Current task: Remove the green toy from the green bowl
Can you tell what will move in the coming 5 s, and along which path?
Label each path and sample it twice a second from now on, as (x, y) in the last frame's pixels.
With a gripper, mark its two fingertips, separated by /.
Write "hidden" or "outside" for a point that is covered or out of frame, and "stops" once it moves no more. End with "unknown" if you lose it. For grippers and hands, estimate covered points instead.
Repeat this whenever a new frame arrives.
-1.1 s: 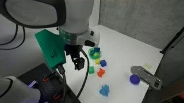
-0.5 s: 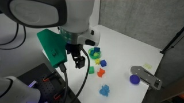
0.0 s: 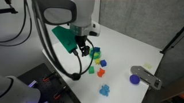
dark green toy: (93, 52) (93, 52) (93, 52) (93, 52) (93, 52) (94, 52) (95, 51) (94, 50) (89, 52) (82, 58) (76, 65)
green bowl: (94, 53) (94, 53) (94, 53) (94, 53) (95, 53) (96, 53) (97, 52) stops
gripper: (82, 56)/(75, 47) (88, 51)/(81, 44) (93, 50)/(87, 45) (96, 52)/(90, 48) (94, 54)/(89, 50) (94, 54)/(91, 52) (95, 52)/(94, 52) (96, 50)/(95, 49) (90, 53)/(89, 52) (81, 60)/(80, 59) (75, 67)/(74, 66)

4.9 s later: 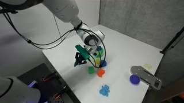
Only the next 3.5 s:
dark green toy: (76, 63) (74, 70) (74, 74) (79, 72) (79, 68) (80, 69) stops
gripper: (76, 65)/(75, 64) (73, 72)/(73, 70) (73, 76)/(73, 74) (76, 79)/(73, 72) (82, 75)/(77, 68) (89, 67)/(82, 61) (90, 62)/(82, 56) (90, 57)/(83, 51)

